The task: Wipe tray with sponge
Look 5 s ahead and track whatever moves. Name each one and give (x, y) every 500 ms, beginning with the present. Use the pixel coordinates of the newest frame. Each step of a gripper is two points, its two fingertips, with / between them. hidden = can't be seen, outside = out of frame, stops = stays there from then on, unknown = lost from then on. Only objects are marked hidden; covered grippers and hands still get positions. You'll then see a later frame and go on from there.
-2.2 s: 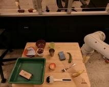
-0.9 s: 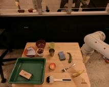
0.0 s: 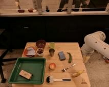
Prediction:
robot's right gripper: (84, 62)/(80, 50) (83, 61)/(75, 50) (82, 59)/(70, 52) (81, 59)/(69, 53) (79, 57)/(67, 52) (77, 54)/(65, 51) (74, 53)/(63, 51) (72, 53)/(61, 52) (70, 54)/(60, 53) (69, 54)/(58, 54) (67, 54)/(57, 54)

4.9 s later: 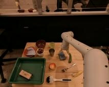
blue sponge: (62, 56) (62, 56) (62, 56) (62, 56) (62, 56) (62, 56) (63, 56) (64, 53) (65, 53) (65, 54) (63, 55)
robot's right gripper: (68, 55)/(58, 54) (67, 54)/(57, 53) (66, 54)/(56, 54) (65, 54)/(56, 55) (66, 54)/(56, 55) (66, 55)/(57, 55) (64, 55)/(60, 55) (64, 52)/(61, 52) (65, 52)/(62, 52) (66, 53)/(63, 53) (65, 54)/(62, 53)

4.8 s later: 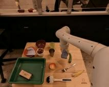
blue sponge: (65, 54) (59, 57) (54, 59) (50, 62) (49, 63) (43, 64) (38, 66) (35, 68) (34, 69) (34, 69) (34, 70)
robot's right gripper: (66, 53)/(63, 53) (62, 55)/(59, 54) (55, 58)/(52, 57) (51, 61)/(48, 60) (51, 61)/(48, 60) (45, 62)/(42, 60) (41, 63)/(38, 62) (37, 67)/(34, 65) (35, 68)/(33, 66) (37, 67)/(34, 66) (36, 68)/(33, 66)

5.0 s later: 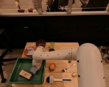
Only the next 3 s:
blue sponge: (34, 70) (33, 70) (32, 70) (31, 70) (32, 69) (32, 69) (29, 70)
robot's right gripper: (36, 68)/(33, 66) (36, 68)/(34, 66) (35, 67)/(33, 66) (33, 69)/(30, 67) (36, 68)/(34, 66) (33, 67)/(30, 66) (33, 69)/(30, 68)

